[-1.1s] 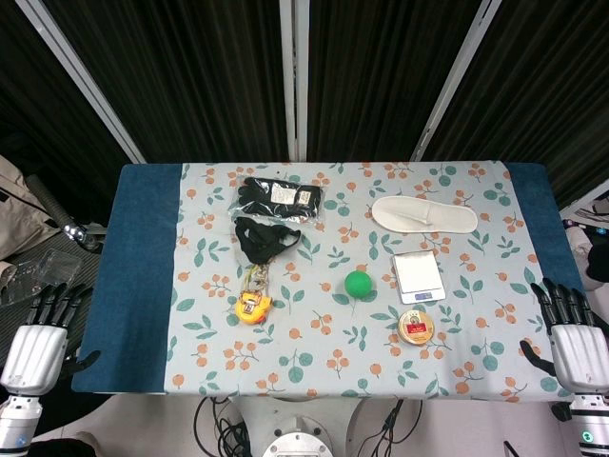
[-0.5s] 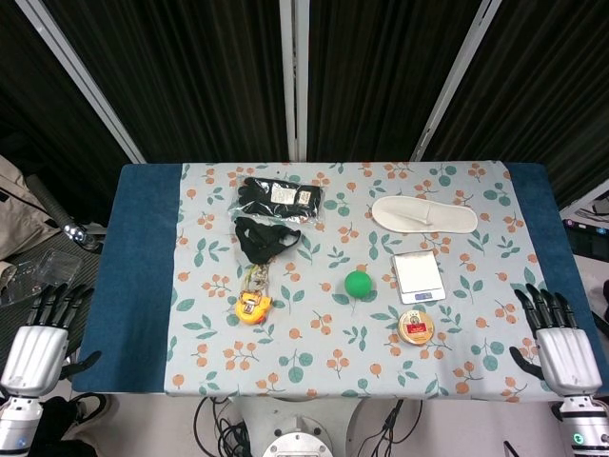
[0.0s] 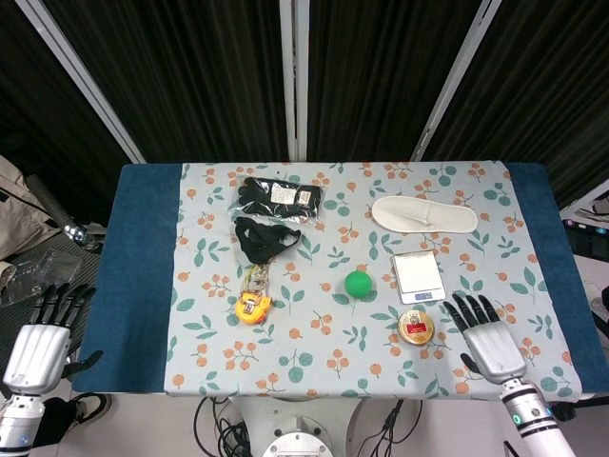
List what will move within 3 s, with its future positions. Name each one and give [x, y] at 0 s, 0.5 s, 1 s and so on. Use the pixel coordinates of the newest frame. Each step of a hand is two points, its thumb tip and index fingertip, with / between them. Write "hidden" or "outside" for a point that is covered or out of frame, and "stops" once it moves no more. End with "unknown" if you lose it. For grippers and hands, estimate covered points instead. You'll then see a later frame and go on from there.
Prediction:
round gold tin with red label: [416, 327] [416, 327] [416, 327] [420, 321] [426, 282] [424, 270] [422, 272]
left robot hand: [102, 352]/[95, 288] [95, 354]/[86, 291] stops
right robot hand: [462, 355]/[444, 302] [430, 351]/[408, 304] [420, 350]/[398, 308] [419, 340]/[403, 306] [425, 300]/[413, 265] [423, 287]/[411, 252] [429, 291]/[415, 245]

